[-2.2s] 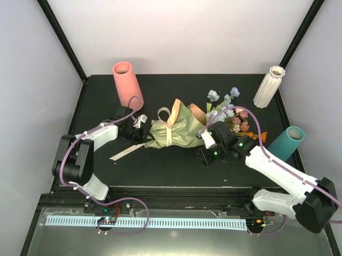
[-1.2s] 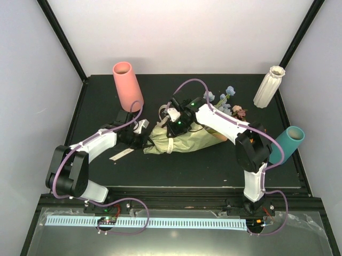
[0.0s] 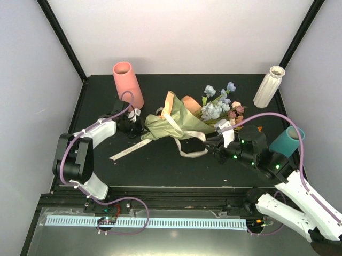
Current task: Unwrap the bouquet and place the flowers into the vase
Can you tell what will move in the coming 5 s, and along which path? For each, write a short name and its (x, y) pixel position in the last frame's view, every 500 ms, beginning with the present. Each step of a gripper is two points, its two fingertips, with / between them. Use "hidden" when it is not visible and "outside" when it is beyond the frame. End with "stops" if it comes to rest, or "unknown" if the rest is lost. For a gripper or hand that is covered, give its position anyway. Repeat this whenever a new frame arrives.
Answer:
green and peach wrapping paper: (177, 119) (174, 127) (170, 135) (169, 140) (170, 141) (173, 141) (181, 149) (186, 157) stops
cream ribbon: (167, 137) (167, 141) (167, 146) stops
long blue flower with bright green leaves: (200, 108) (195, 111) (190, 113) (186, 115) (182, 117) stops
pale blue flower cluster: (200, 114) (197, 115) (194, 117) (191, 118) stops
pink flower sprig: (214, 119) (211, 121) (208, 122) (204, 122) (200, 120) stops
orange flower sprig: (216, 130) (215, 130) (213, 131) (210, 130) (206, 127) stops
robot's left gripper: (149, 131)/(149, 131) (151, 140)/(151, 140) (149, 154)/(149, 154) (149, 164)/(149, 163) (149, 166)/(157, 165) (144, 137)/(159, 139) (156, 135)/(165, 136) (182, 163)/(188, 168) (185, 146)/(193, 155) (179, 156)/(187, 166) (179, 158)/(185, 167)
robot's right gripper: (203, 144)/(207, 140) (196, 149)/(208, 143) (194, 153)/(203, 151) (186, 148)/(194, 146) (190, 143)/(198, 141) (202, 141)/(214, 139) (214, 114)/(229, 113) (205, 123)/(218, 123) (210, 136)/(223, 137) (206, 151)/(219, 151) (204, 159)/(215, 159)

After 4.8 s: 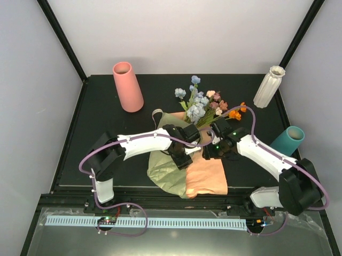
green and peach wrapping paper: (186, 158) (186, 158) (182, 155) (176, 153) (174, 154) stops
robot's left gripper: (179, 157)/(186, 168) (181, 161)/(181, 161) (160, 137)/(161, 138) (126, 143)/(127, 143) (109, 135)/(122, 130) (138, 138)/(150, 137) (149, 118)/(164, 119) (123, 110)/(139, 109) (116, 119)/(132, 117) (114, 119)/(129, 116) (127, 103)/(141, 101)
robot's right gripper: (203, 156)/(215, 156) (206, 163)/(214, 163) (206, 164)/(214, 164) (206, 164)/(214, 164) (202, 149)/(211, 149) (186, 132)/(196, 132) (180, 132)/(189, 131) (161, 130)/(168, 128) (154, 143)/(155, 143) (156, 159)/(157, 153) (176, 136)/(181, 135)

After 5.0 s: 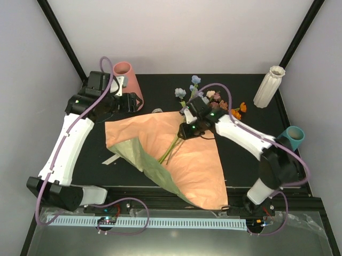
green and peach wrapping paper: (173, 155) (170, 155) (170, 155) (172, 155) (173, 155) (172, 159) (167, 163) (165, 163) (166, 163) (184, 158) (187, 159)
long blue flower with bright green leaves: (182, 117) (182, 117) (182, 117) (182, 117) (182, 117) (182, 117) (182, 117) (182, 117) (182, 117) (187, 110) (188, 110)
pale blue flower cluster: (189, 118) (189, 118) (189, 118) (189, 118) (189, 118) (189, 118) (189, 118) (189, 118) (189, 118) (192, 112) (194, 112)
pink flower sprig: (200, 119) (200, 119) (200, 119) (200, 119) (200, 119) (200, 119) (200, 119) (200, 119) (200, 119) (208, 111) (210, 110)
orange flower sprig: (206, 127) (206, 127) (206, 127) (206, 127) (206, 127) (206, 127) (206, 127) (206, 127) (206, 127) (212, 117) (213, 116)
robot's left gripper: (128, 104)/(142, 102) (106, 100)/(123, 97) (106, 107)/(124, 105) (141, 123)/(154, 124) (150, 133)/(161, 133) (142, 154)/(153, 155) (134, 171)/(146, 171) (134, 170)/(146, 169) (135, 169)/(147, 168) (142, 169)/(153, 169) (150, 155)/(161, 156)
robot's right gripper: (178, 136)/(183, 135) (134, 157)/(138, 153) (139, 170)/(142, 165) (188, 138)/(194, 136) (201, 142)/(209, 142) (202, 142)/(214, 143) (206, 139)/(219, 141) (207, 146)/(214, 148) (211, 143)/(211, 143) (219, 120)/(219, 120) (221, 116)/(227, 119)

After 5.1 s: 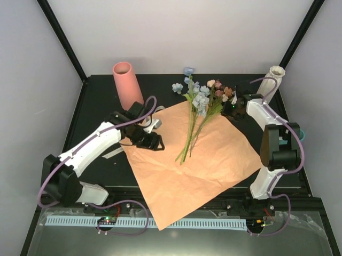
long blue flower with bright green leaves: (189, 110) (189, 110) (189, 110) (189, 110) (189, 109) (191, 99) (193, 89) (194, 79) (194, 83) (201, 68) (241, 33)
robot's left gripper: (153, 147)/(164, 149) (171, 121)/(182, 122) (183, 120)/(191, 121) (186, 125)/(192, 125) (188, 127)/(191, 127) (188, 122)/(189, 122) (182, 101)/(183, 101) (182, 117)/(183, 118) (181, 127)/(182, 127) (172, 117)/(182, 129) (146, 105)/(165, 118)
robot's right gripper: (222, 114)/(228, 117) (226, 113)/(236, 116) (227, 122)/(235, 126) (226, 124)/(234, 127) (225, 124)/(232, 127) (223, 124)/(231, 126) (217, 98)/(225, 101) (201, 81)/(207, 83) (193, 77)/(195, 78) (196, 70)/(197, 70) (235, 26)/(236, 26)

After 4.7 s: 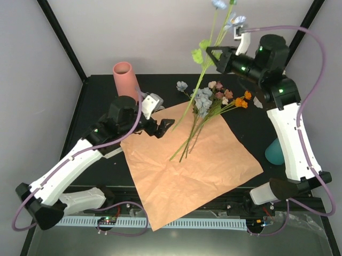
long blue flower with bright green leaves: (207, 55) (269, 22) (319, 23) (322, 27) (315, 35) (301, 46) (303, 46) stops
robot's left gripper: (158, 107)/(174, 122) (144, 108)/(163, 121) (144, 110)/(163, 123) (148, 110)/(166, 123) (149, 111)/(167, 123) (152, 111)/(170, 123) (156, 106)/(174, 117) (152, 106)/(171, 114) (163, 120)/(179, 126) (176, 138)/(186, 141) (189, 130)/(194, 132)
robot's right gripper: (208, 50)/(209, 50) (281, 8)/(282, 8) outside outside (325, 19)/(332, 23) (298, 42)/(317, 55) (290, 41)/(311, 56) (212, 78)/(235, 82) (213, 108)/(235, 111) (211, 118)/(233, 120) (212, 122)/(233, 123)

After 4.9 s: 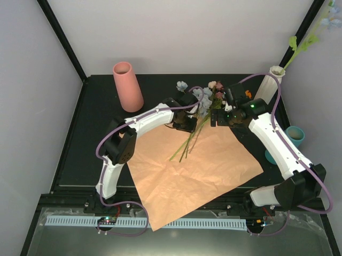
pale blue flower cluster: (195, 113) (195, 113) (195, 113) (196, 112) (193, 99) (189, 84) (185, 69) (184, 64) (182, 61) (181, 60) (185, 54)
robot's left gripper: (188, 130)/(195, 131) (191, 131)/(196, 131) (190, 131)/(194, 131) (190, 132)/(193, 133) (192, 133)/(193, 133) (187, 114)/(188, 114) (183, 100)/(184, 100) (185, 105)/(185, 105) (183, 104)/(183, 105) (185, 108)/(185, 108) (170, 99)/(181, 114)
robot's right gripper: (212, 120)/(233, 122) (213, 125)/(234, 126) (212, 125)/(234, 126) (212, 125)/(233, 126) (212, 126)/(233, 127) (210, 123)/(231, 124) (208, 98)/(228, 99) (197, 83)/(204, 80) (184, 75)/(189, 70) (180, 72)/(182, 70) (184, 70)/(185, 69)

